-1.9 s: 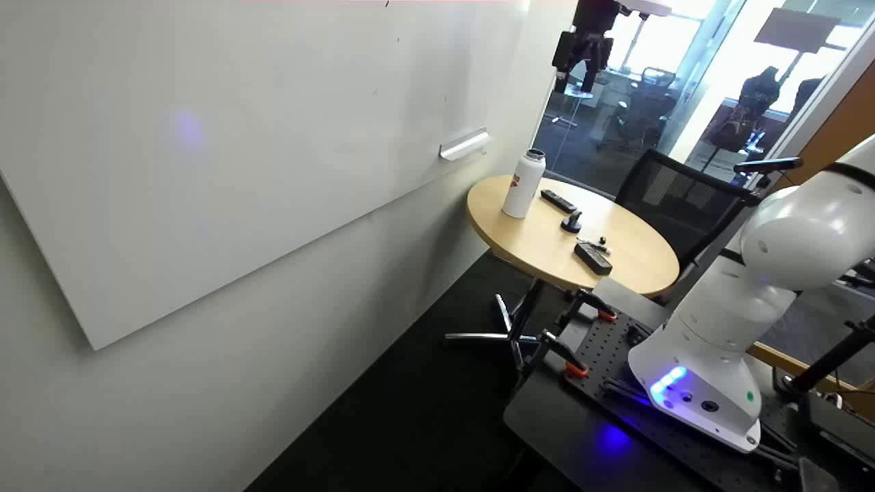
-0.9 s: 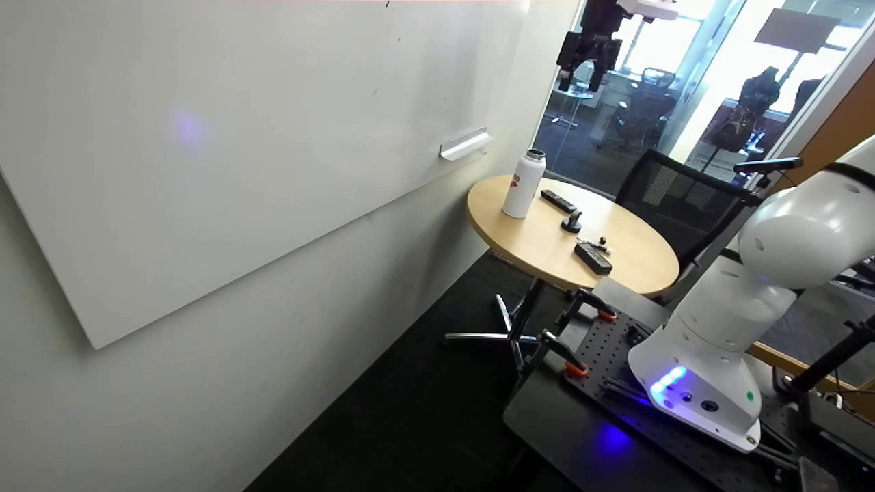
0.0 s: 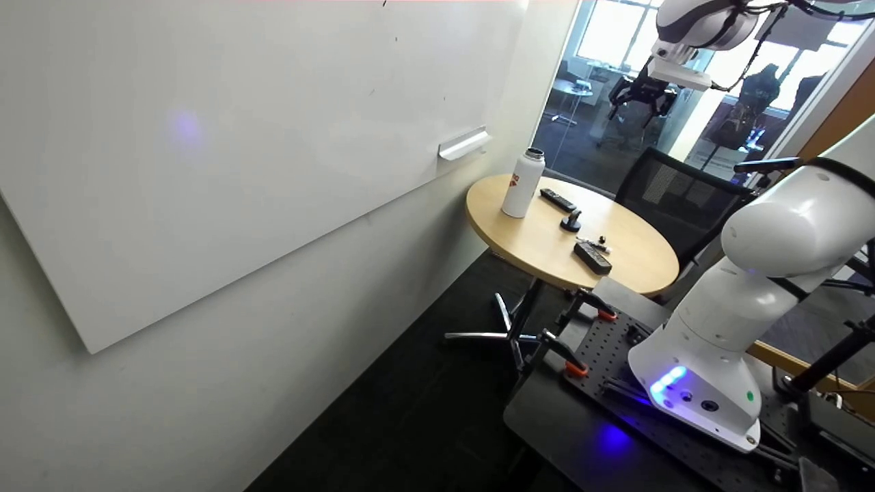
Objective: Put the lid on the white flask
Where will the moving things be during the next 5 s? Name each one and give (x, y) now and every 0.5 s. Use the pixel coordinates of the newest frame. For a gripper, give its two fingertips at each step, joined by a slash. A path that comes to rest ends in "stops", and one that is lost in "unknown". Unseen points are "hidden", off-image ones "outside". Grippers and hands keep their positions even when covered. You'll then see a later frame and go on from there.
gripper: (640, 126)/(611, 118) (639, 128)/(609, 118) (631, 165)/(604, 154) (613, 192)/(588, 181) (611, 204)/(585, 195) (602, 210)/(578, 199) (599, 212)/(576, 201) (595, 214)/(572, 203) (590, 221)/(570, 212) (582, 219)/(575, 216) (590, 210)/(585, 207)

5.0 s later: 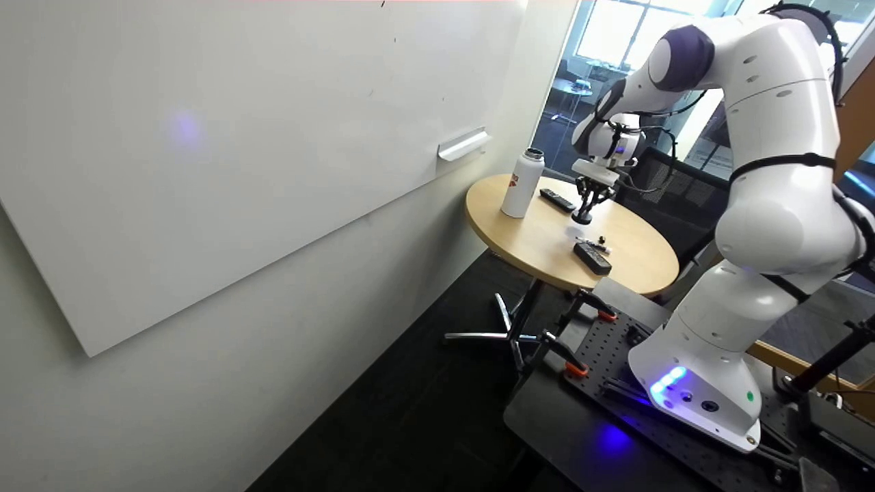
black flask lid: (582, 215) (591, 189) (592, 160) (581, 146) (578, 142) (570, 133) (561, 128) (554, 132) (547, 139) stops
gripper: (590, 210)/(585, 207) (600, 185)/(595, 183) (601, 154)/(595, 152) (590, 144)/(584, 141) (589, 144)/(584, 142) (578, 125)/(572, 123) (568, 120)/(563, 117) (560, 128)/(555, 125) (555, 134)/(549, 132) stops

